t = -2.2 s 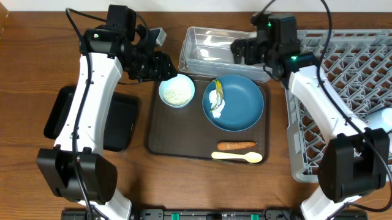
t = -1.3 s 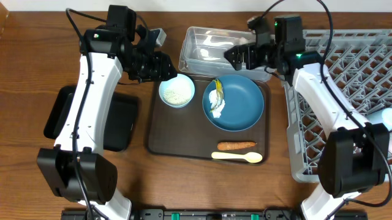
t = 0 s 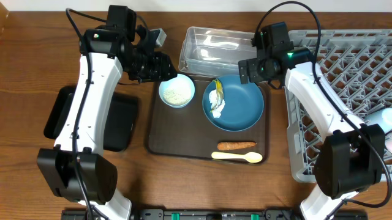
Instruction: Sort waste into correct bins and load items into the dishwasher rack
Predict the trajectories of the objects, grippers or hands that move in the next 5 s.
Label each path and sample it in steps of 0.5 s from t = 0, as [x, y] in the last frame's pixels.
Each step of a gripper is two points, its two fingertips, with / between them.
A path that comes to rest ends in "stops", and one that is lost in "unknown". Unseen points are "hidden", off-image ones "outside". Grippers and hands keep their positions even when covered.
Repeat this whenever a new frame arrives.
crumpled white paper ball: hidden hidden [237, 64] [222, 67] [206, 63] [202, 62] [204, 61] [207, 59] [207, 58] [203, 59] [203, 58]
robot's left gripper: [163, 74]/[176, 74] [163, 74]/[176, 74] [163, 74]/[176, 74] [164, 74]/[182, 74] [182, 69]/[196, 68] [190, 67]/[199, 66] [196, 65]/[197, 65] [193, 66]/[193, 66] [186, 66]/[198, 66] [198, 64]/[207, 65] [203, 63]/[204, 63]
robot's right gripper: [243, 74]/[271, 71] [249, 85]/[278, 81] [237, 84]/[263, 78] [215, 85]/[230, 71] [210, 84]/[213, 64] [211, 84]/[208, 62] [211, 84]/[208, 62] [214, 79]/[213, 59] [214, 76]/[215, 58] [209, 80]/[207, 60] [210, 79]/[208, 59]

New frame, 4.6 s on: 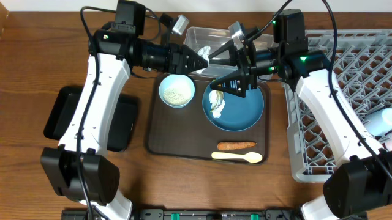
crumpled white paper ball: [203, 59] [203, 58] [199, 50] [195, 5] [213, 26] hidden [199, 53] hidden [199, 53] stops
robot's left gripper: [200, 63]/[206, 64] [203, 63]/[203, 63] [196, 54]/[196, 54] [195, 9]/[198, 10] [204, 36]/[210, 37] [197, 40]/[211, 42] [182, 80]/[202, 82] [201, 98]/[220, 104] [211, 98]/[230, 107] [213, 98]/[230, 106] [218, 107]/[223, 109]
robot's right gripper: [209, 80]/[207, 60] [211, 78]/[210, 58] [225, 81]/[244, 75] [253, 109]/[282, 105] [264, 110]/[295, 105] [265, 110]/[295, 105] [284, 112]/[317, 112] stops

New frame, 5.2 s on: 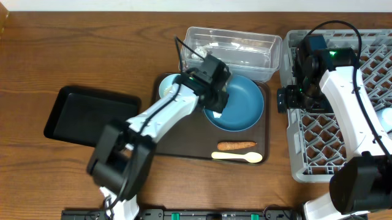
yellow snack wrapper: hidden [212, 13] [227, 58] [227, 56] [228, 54] stops
crumpled white napkin: [217, 103] [217, 103] [217, 103] [217, 104] [218, 105] [219, 105] [222, 104] [224, 104] [225, 104] [224, 102] [221, 93]
robot's left gripper: [220, 100]/[221, 100] [209, 27]/[212, 28] [202, 35]/[219, 40] [193, 75]/[215, 82] [207, 95]/[227, 104] [217, 101]/[228, 106] [217, 101]/[228, 106] [220, 105]/[224, 107] [222, 105]/[223, 105] [221, 104]/[222, 104] [216, 94]/[216, 94]

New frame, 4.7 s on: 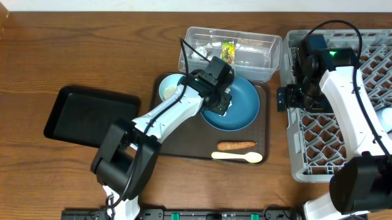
crumpled white napkin: [224, 101] [219, 88] [214, 74] [209, 64] stops
dark blue plate: [229, 103] [229, 103] [229, 103] [229, 103] [229, 103] [229, 103] [229, 103] [229, 103] [229, 102] [276, 60] [379, 9]
robot's left gripper: [221, 103]/[221, 103] [213, 74]/[213, 75] [206, 37]/[215, 40] [197, 49]/[213, 53] [146, 88]/[165, 89] [95, 109]/[114, 101] stops
robot's right gripper: [282, 110]/[315, 111] [282, 112]/[315, 112] [281, 112]/[314, 113] [280, 112]/[313, 113] [271, 106]/[301, 107] [240, 95]/[269, 93] [242, 107]/[265, 107] [251, 116]/[251, 116] [254, 108]/[254, 108] [313, 61]/[313, 61] outside

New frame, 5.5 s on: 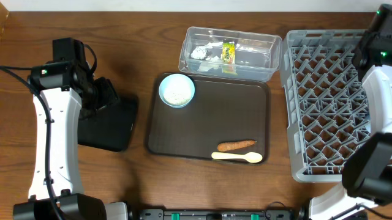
dark blue plate: hidden hidden [387, 58] [390, 55] hidden [345, 70] stops
robot's left gripper: [96, 109]/[115, 100] [96, 109]/[115, 100] [96, 109]/[115, 100] [96, 109]/[115, 100] [96, 109]/[115, 100] [96, 109]/[115, 100] [96, 109]/[115, 99] [95, 109]/[115, 99] [94, 109]/[117, 98] [128, 90]/[153, 87] [167, 85]/[190, 90]
robot's right gripper: outside outside [370, 69]/outside [363, 67]/outside [361, 61]/outside [348, 67]/[383, 72] [330, 68]/[365, 73] [304, 75]/[337, 78] [265, 87]/[296, 85] [254, 94]/[284, 90] [254, 94]/[284, 90]

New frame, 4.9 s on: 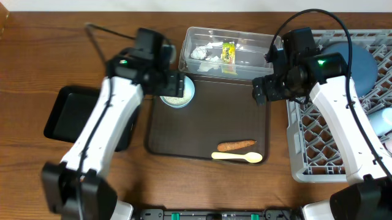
light blue bowl: [177, 90] [177, 90] [177, 90] [176, 91] [174, 91] [171, 92] [167, 92] [134, 92] [105, 95] [93, 103] [90, 106]
white rice: [176, 95] [176, 95] [176, 95] [176, 96] [173, 96] [171, 97] [167, 97] [133, 97] [102, 102] [92, 115] [93, 129]
robot's left gripper: [160, 84]/[184, 87] [183, 92]/[203, 98] [186, 96]/[203, 101] [186, 100]/[201, 104] [191, 102]/[195, 103] [188, 103]/[188, 103] [183, 96]/[183, 97] [153, 85]/[154, 85] [111, 84]/[112, 83] [95, 95]/[95, 95] [89, 103]/[89, 103]

